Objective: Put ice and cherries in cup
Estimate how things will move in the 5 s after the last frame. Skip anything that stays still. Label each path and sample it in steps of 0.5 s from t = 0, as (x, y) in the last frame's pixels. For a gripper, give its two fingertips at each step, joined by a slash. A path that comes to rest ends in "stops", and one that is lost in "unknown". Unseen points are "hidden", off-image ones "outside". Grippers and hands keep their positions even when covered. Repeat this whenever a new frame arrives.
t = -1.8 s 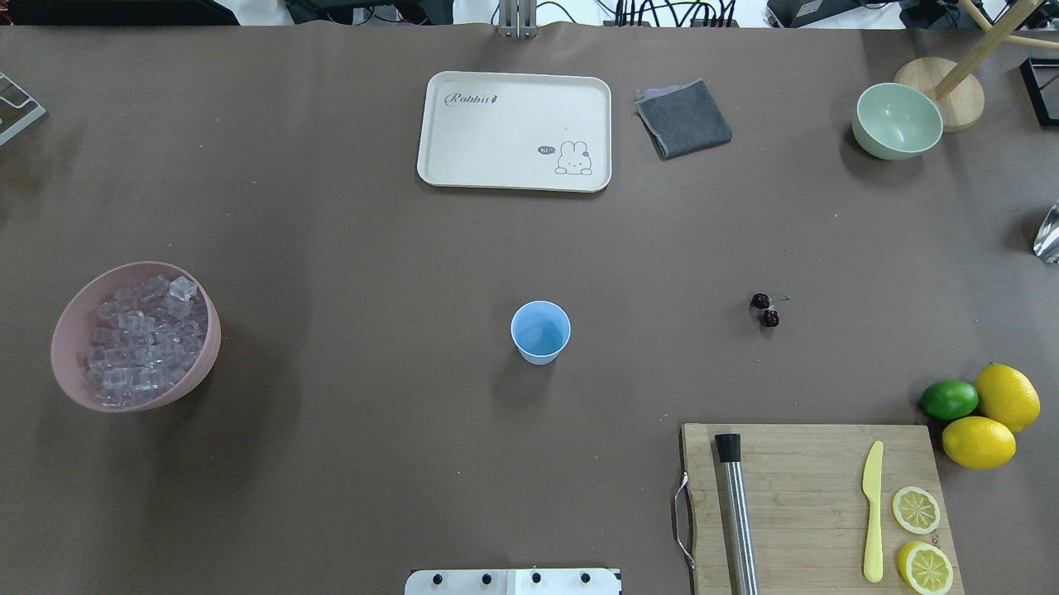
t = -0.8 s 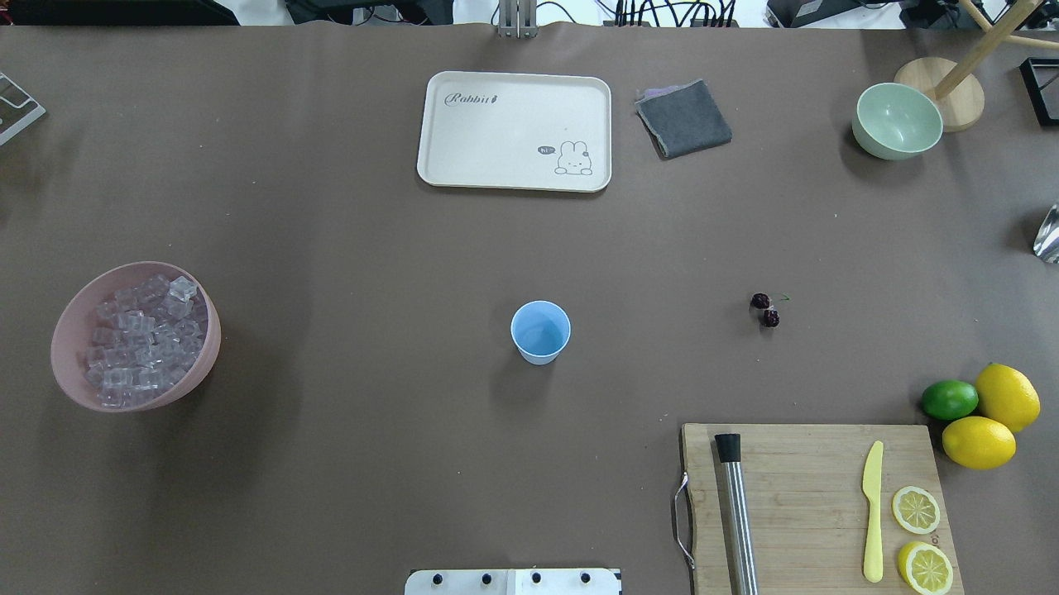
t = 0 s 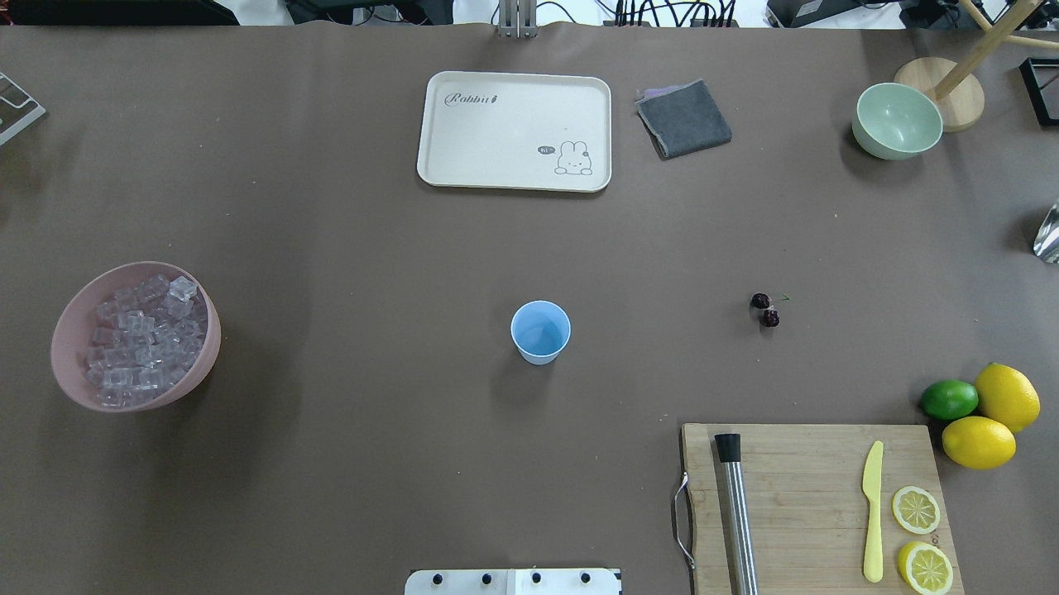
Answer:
robot's left gripper: outside outside outside outside outside (52, 218)/(105, 248) (139, 223)/(189, 260) (151, 244)/(199, 279) (158, 262)/(204, 297) (156, 271)/(201, 303) (156, 276)/(195, 304)

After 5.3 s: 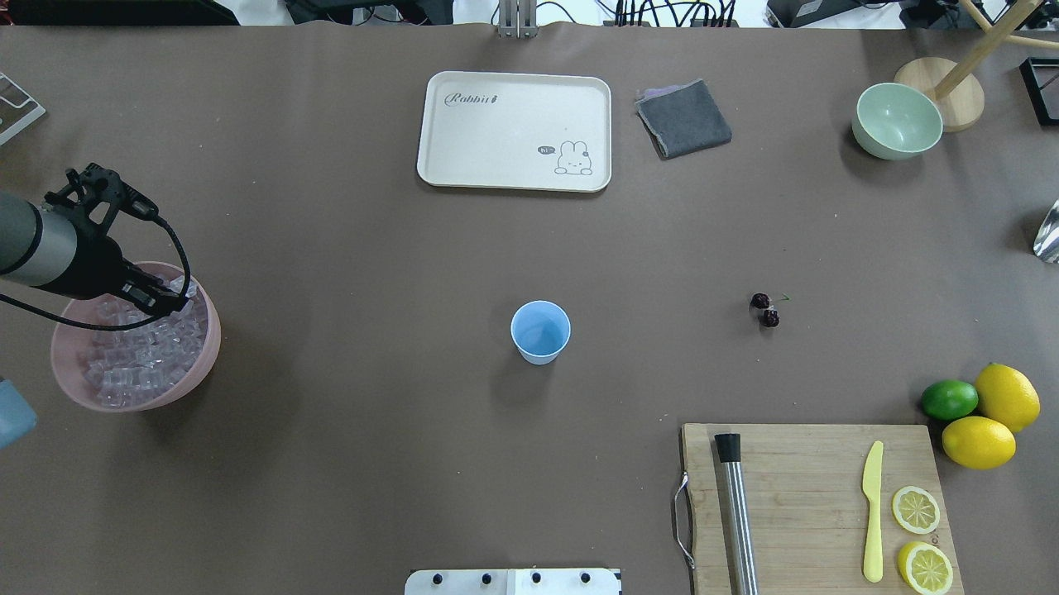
clear ice cube: (182, 288) (182, 288) (182, 288) (182, 288) (182, 288) (182, 288) (182, 288) (183, 288) (185, 289) (183, 286) (194, 259)
robot's left gripper: (158, 285)/(185, 305) (170, 295)/(174, 298) (154, 285)/(179, 303) (141, 276)/(190, 305) (148, 275)/(195, 302) (154, 273)/(200, 300) (159, 276)/(198, 299) (164, 276)/(199, 296) (168, 278)/(196, 294) (176, 281)/(191, 290) (159, 254)/(174, 262)

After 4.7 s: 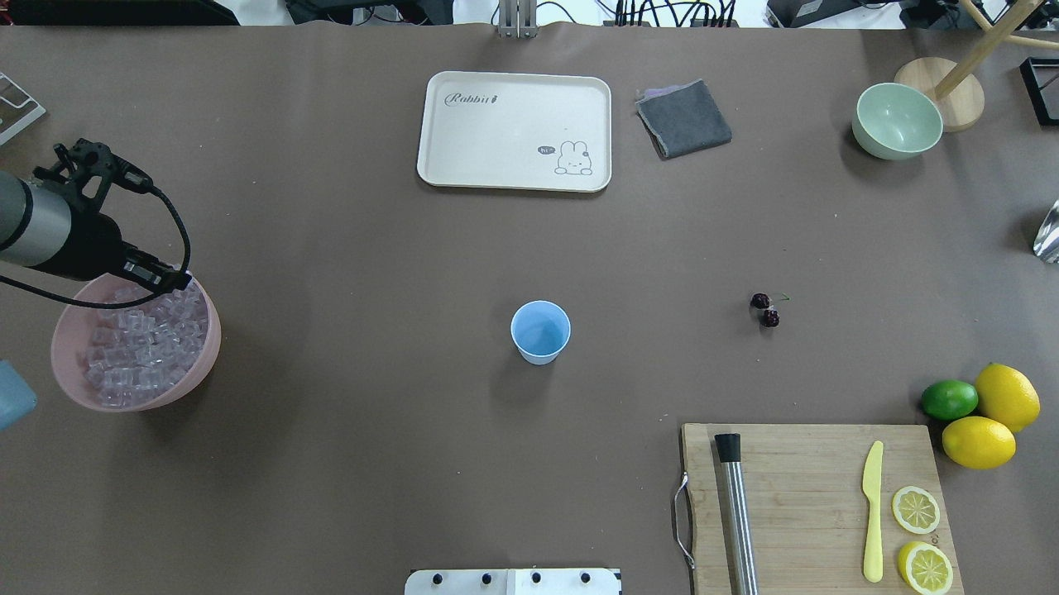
clear ice cube: (180, 281) (206, 239) (313, 264) (430, 296) (537, 327) (543, 344) (536, 340) stops
robot's left gripper: (170, 273)/(186, 282) (180, 236)/(197, 243) (364, 249)/(382, 251) (496, 299)/(515, 300) (519, 321)/(538, 322) (528, 338)/(546, 339) (519, 329)/(552, 330) (474, 295)/(534, 295) (338, 235)/(398, 236) (154, 244)/(214, 254) (98, 279)/(158, 293)

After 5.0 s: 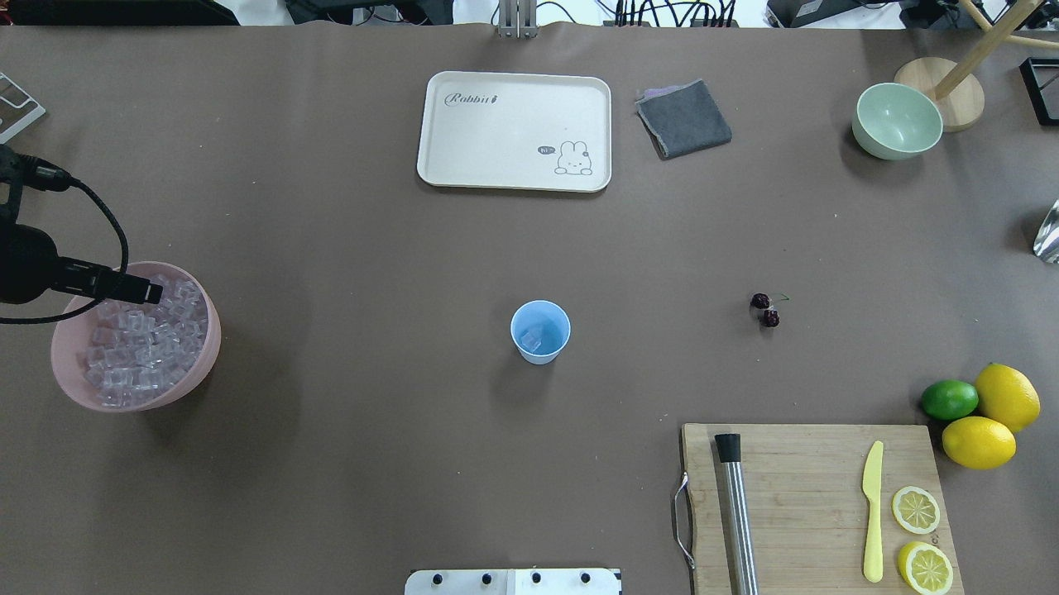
clear ice cube: (136, 324) (136, 324) (136, 324) (136, 324) (138, 324) (139, 323) (137, 317) (136, 312) (191, 306) (306, 297) (421, 288)
robot's left gripper: (98, 280)/(158, 294) (90, 297)/(150, 309) (115, 304)/(167, 316) (119, 313)/(163, 325) (114, 316)/(157, 330) (118, 318)/(154, 330) (130, 321)/(148, 327) (129, 312)/(146, 317) (111, 276)/(127, 281) (226, 217)/(242, 219) (405, 256)/(422, 255)

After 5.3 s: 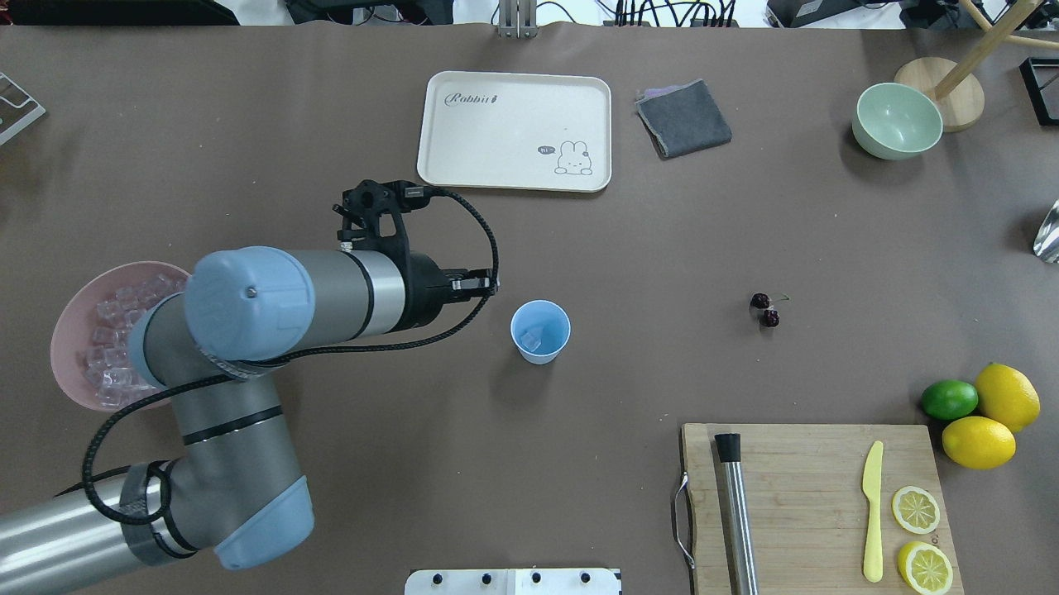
clear ice cube: (488, 283) (537, 292) (548, 314) (549, 329) (543, 340) stops
robot's left gripper: (469, 282)/(487, 281) (519, 293)/(537, 291) (529, 313)/(548, 312) (508, 318)/(566, 314) (441, 305)/(510, 305) (243, 271)/(310, 289) (140, 278)/(203, 299) (114, 290)/(178, 307) (108, 305)/(173, 316) (117, 319)/(181, 329) (131, 329)/(192, 340)

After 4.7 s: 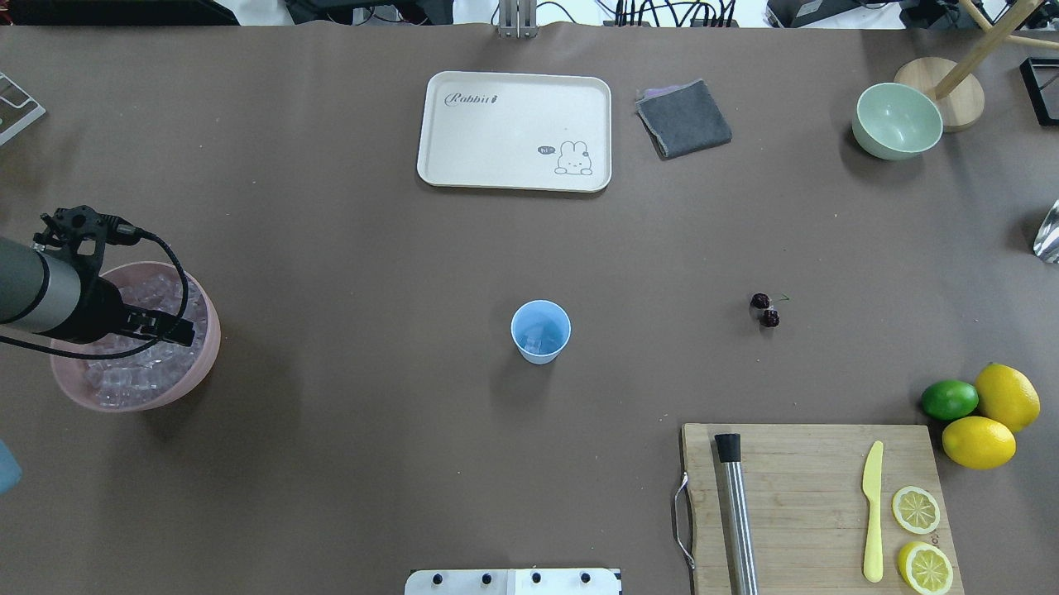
robot's left gripper: (126, 327)/(188, 337) (132, 330)/(191, 341) (133, 333)/(187, 343) (149, 336)/(177, 341) (144, 338)/(173, 343) (138, 336)/(176, 343) (135, 343)/(173, 350) (138, 345)/(174, 352) (146, 346)/(169, 350) (153, 342)/(163, 344) (150, 341)/(163, 343)

